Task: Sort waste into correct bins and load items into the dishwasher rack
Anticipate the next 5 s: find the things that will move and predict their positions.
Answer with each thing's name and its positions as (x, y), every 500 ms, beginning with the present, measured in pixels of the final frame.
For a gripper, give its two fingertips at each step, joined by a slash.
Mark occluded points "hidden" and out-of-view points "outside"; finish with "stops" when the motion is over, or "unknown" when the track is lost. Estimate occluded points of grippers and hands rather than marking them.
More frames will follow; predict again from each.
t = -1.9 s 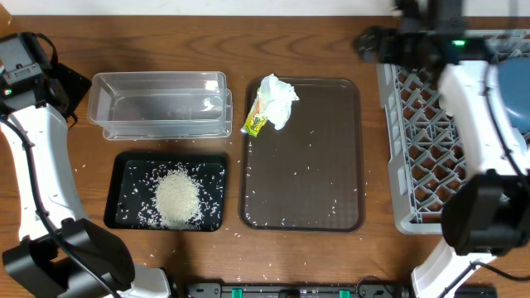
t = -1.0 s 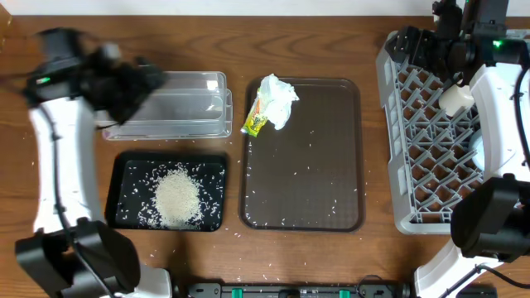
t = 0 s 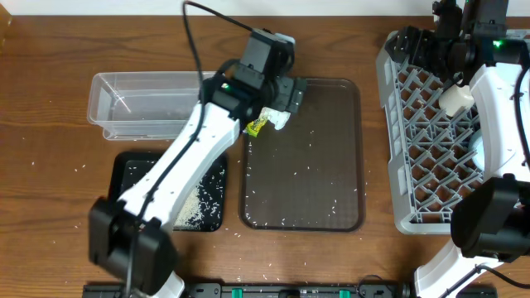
crumpled white napkin: (277, 101) (277, 101) (277, 101) (280, 103) (277, 85) (273, 67) (199, 76) (161, 102) (160, 114) stops
robot's left gripper: (260, 77)/(300, 89) (272, 97)/(302, 108) (273, 107)/(300, 116) (284, 113)/(291, 116) (288, 104)/(288, 105) (277, 83)/(278, 84) (187, 69)/(188, 69) (157, 82)/(172, 66) (182, 61)/(201, 49) (267, 77)/(288, 87) (262, 103)/(281, 112)

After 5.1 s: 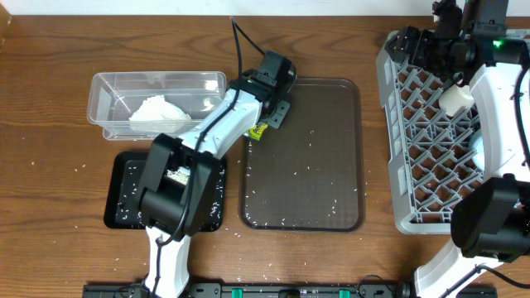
yellow snack wrapper: (261, 115) (261, 115) (261, 113) (261, 109) (209, 89) (161, 107) (154, 121) stops
robot's left gripper: (261, 106)/(279, 116) (260, 114)/(275, 122) (265, 118)/(270, 120) (268, 109)/(269, 110) (198, 61)/(199, 61) (147, 96)/(160, 74) (145, 107)/(163, 85) (121, 142)/(147, 121) (118, 190)/(148, 163) (118, 201)/(152, 168) (136, 174)/(178, 159)

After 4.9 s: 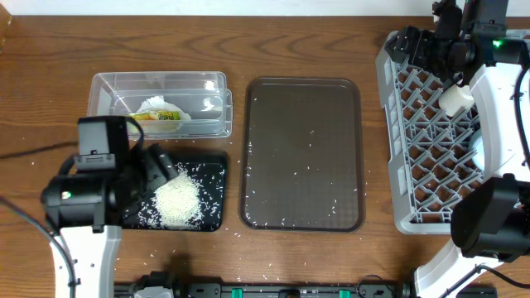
robot's left gripper: (127, 186)/(166, 163) (150, 175)/(191, 175) (152, 170)/(192, 171) (146, 171)/(187, 170) (136, 171)/(179, 168) stops
robot's right gripper: (387, 46)/(421, 57) (387, 46)/(421, 57) (387, 46)/(421, 57) (387, 46)/(421, 57) (384, 46)/(419, 57) (384, 46)/(419, 57) (384, 46)/(419, 57) (396, 49)/(435, 57) (409, 56)/(455, 62) (395, 89)/(440, 91) (391, 142)/(436, 141)

